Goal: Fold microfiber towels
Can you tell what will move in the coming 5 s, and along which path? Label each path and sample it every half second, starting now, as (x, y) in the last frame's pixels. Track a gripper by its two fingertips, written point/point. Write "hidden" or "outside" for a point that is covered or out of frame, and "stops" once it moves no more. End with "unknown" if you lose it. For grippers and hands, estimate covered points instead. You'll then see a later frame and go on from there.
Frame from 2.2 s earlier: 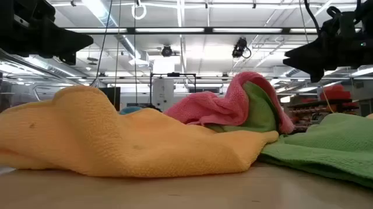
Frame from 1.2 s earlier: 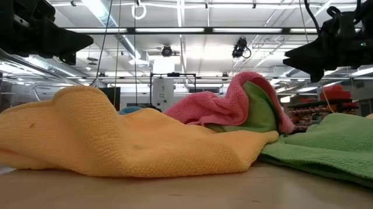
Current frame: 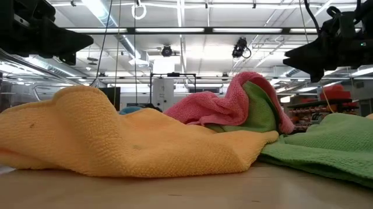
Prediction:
robot's left gripper: (93, 41)/(91, 39) (94, 28)/(93, 25) (93, 24)/(92, 23) (83, 14)/(82, 13) (95, 26)/(95, 25) (98, 29)/(97, 29) (99, 29)/(99, 28) (100, 31)/(100, 30) (103, 50)/(103, 50) stops
robot's right gripper: (285, 56)/(283, 63) (285, 55)/(283, 63) (285, 50)/(283, 59) (291, 32)/(285, 43) (268, 60)/(268, 69) (237, 78)/(238, 84) (216, 99)/(220, 102) (214, 110)/(218, 111) (216, 113)/(221, 114) (213, 113)/(219, 114) (207, 101)/(214, 102)

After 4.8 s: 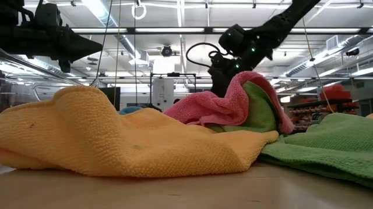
pink microfiber towel: hidden hidden hidden hidden hidden hidden hidden hidden hidden (209, 45) (230, 37)
robot's right gripper: (207, 101)/(214, 103) (208, 109)/(214, 109) (217, 122)/(224, 121) (221, 125)/(226, 125) (218, 129)/(223, 126) (224, 137)/(228, 135) (218, 118)/(218, 118) (218, 66)/(218, 66) (207, 26)/(208, 27) outside outside

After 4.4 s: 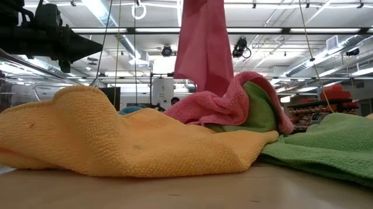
pink microfiber towel: (205, 46) (226, 38) (248, 30) (246, 47) (239, 84) (233, 92) (225, 86) (219, 79) (218, 75) (220, 73) (228, 86)
robot's left gripper: (103, 49)/(103, 47) (103, 49)/(103, 47) (103, 49)/(103, 48) (103, 47)/(103, 46) (103, 43)/(103, 42) (109, 50)/(109, 50) (133, 63)/(133, 63) (161, 76)/(162, 73) (183, 93)/(186, 91) (186, 105)/(188, 105) (187, 93)/(187, 93)
robot's right gripper: outside outside outside outside (227, 47)/(227, 48) (224, 57)/(224, 57) (217, 36)/(218, 37) (217, 30)/(217, 31) (217, 19)/(217, 19) (219, 20)/(219, 20) (229, 35)/(229, 36)

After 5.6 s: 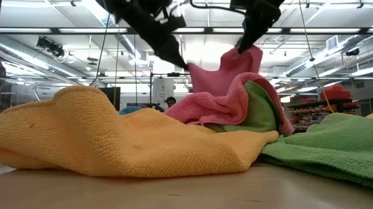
pink microfiber towel: (227, 93) (231, 71) (233, 64) (230, 87) (232, 106) (230, 112) (230, 114) (230, 116) hidden hidden hidden
robot's left gripper: (188, 66)/(188, 66) (186, 39)/(186, 39) (186, 28)/(186, 28) (189, 57)/(189, 57) (198, 84)/(198, 84) (196, 87)/(196, 87) (198, 88)/(198, 88) (198, 88)/(198, 89) (195, 88)/(197, 90) (194, 79)/(196, 81) (188, 78)/(188, 80)
robot's right gripper: (240, 51)/(240, 51) (241, 17)/(241, 17) (246, 7)/(246, 7) (251, 53)/(251, 53) (256, 84)/(256, 84) (252, 85)/(252, 85) (245, 84)/(245, 84) (244, 84)/(244, 84) (243, 97)/(244, 96) (234, 104)/(233, 104) (220, 121)/(220, 119)

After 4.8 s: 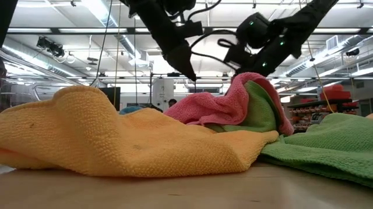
robot's left gripper: (194, 78)/(195, 79) (186, 78)/(186, 79) (186, 78)/(186, 79) (185, 78)/(184, 79) (178, 62)/(177, 62) (164, 61)/(164, 61) (162, 59)/(162, 58) (166, 55)/(165, 55) (166, 54)/(166, 54) (168, 52)/(167, 52) (155, 25)/(155, 25)
robot's right gripper: (220, 108)/(220, 107) (228, 126)/(227, 125) (240, 104)/(240, 104) (236, 112)/(234, 111) (235, 129)/(233, 128) (236, 112)/(236, 112) (258, 88)/(258, 87) (283, 105)/(283, 104) (271, 96)/(266, 95) (274, 130)/(269, 129) (271, 139)/(268, 137)

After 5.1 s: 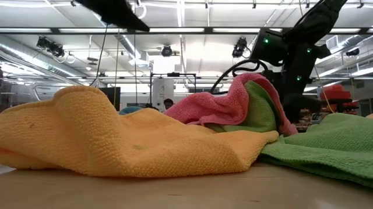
pink microfiber towel: (244, 127) (244, 127) (244, 127) (244, 127) (245, 127) (250, 126) (256, 121) (247, 110) (234, 99) (223, 91) (214, 84)
robot's left gripper: (150, 30)/(150, 30) (138, 35)/(137, 35) (138, 34)/(138, 34) (138, 35)/(137, 34) (132, 18)/(131, 17) (131, 29)/(130, 29) (132, 31)/(131, 30) (144, 48)/(144, 47) (165, 56)/(166, 54) (180, 67)/(181, 70) (184, 76)/(187, 86)
robot's right gripper: (272, 139)/(269, 138) (274, 138)/(272, 137) (273, 136)/(271, 135) (275, 139)/(269, 136) (280, 143)/(280, 143) (283, 132)/(283, 132) (283, 103)/(283, 103) (251, 76)/(251, 76) (230, 48)/(230, 48) (223, 41)/(223, 41) (215, 34)/(215, 34)

